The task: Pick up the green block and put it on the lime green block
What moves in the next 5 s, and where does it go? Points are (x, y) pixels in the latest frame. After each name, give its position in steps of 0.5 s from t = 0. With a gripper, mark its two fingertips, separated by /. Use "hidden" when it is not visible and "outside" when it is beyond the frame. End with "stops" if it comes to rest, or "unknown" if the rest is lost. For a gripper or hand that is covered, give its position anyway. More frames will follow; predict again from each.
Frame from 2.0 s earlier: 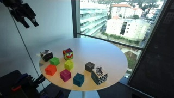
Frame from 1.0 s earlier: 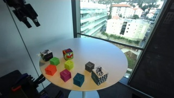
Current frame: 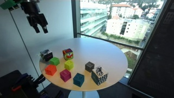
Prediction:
gripper: (46, 33)/(39, 33) (47, 38)/(38, 37) (47, 40)/(38, 39) (47, 41)/(38, 40) (49, 46)/(40, 44) (52, 51)/(43, 49) (55, 55)/(47, 53) (56, 57)/(48, 54) (56, 57)/(48, 55) (57, 59)/(49, 56) (58, 60)/(50, 57)

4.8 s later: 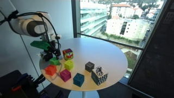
green block: (55, 62) (55, 62) (56, 60) (57, 58) (59, 56) (64, 55) (67, 58) stops
gripper: (58, 60)/(50, 57) (58, 61)/(51, 58) (58, 62)/(54, 60) (60, 60)/(55, 58) (62, 56)/(58, 54) (68, 56)/(63, 54) (71, 58)/(67, 56) (71, 59)/(67, 57) (73, 59)/(66, 57) (73, 57)/(65, 55) (71, 54)/(63, 51)

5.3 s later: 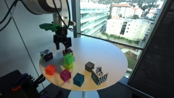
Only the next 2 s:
gripper: (67, 53)/(58, 50) (59, 49)/(51, 46) (54, 42)/(46, 39) (54, 34)/(46, 31) (57, 32)/(48, 30)

